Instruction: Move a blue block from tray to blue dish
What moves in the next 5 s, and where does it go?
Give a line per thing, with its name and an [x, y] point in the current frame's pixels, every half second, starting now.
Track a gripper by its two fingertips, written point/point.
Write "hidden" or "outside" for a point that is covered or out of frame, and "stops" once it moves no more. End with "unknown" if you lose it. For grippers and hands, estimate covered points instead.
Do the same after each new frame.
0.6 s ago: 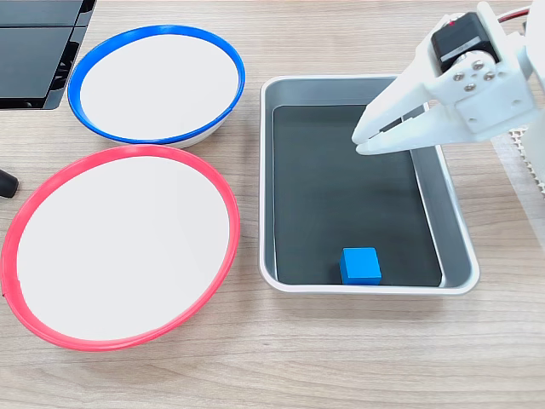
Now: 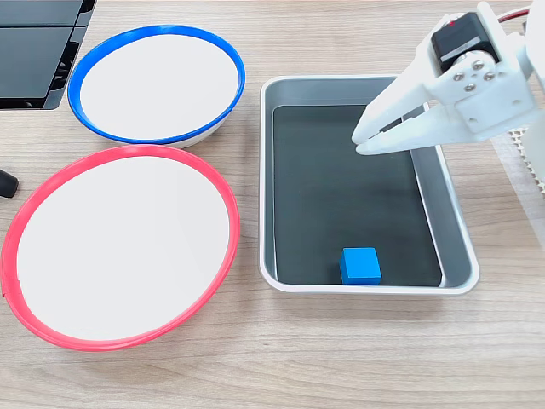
blue block: [360, 268] [360, 268] [360, 268] [360, 268] [360, 268] [361, 268] [352, 243] [289, 123] [153, 28] [148, 60] [142, 92]
white robot gripper: [354, 141]/[359, 151] [361, 140]/[365, 149] [368, 138]/[372, 147] [359, 163]/[383, 166] [342, 207]/[394, 206] [332, 260]/[392, 259] [327, 248]/[371, 247] [263, 124]/[307, 134] [130, 26]/[177, 32] outside outside

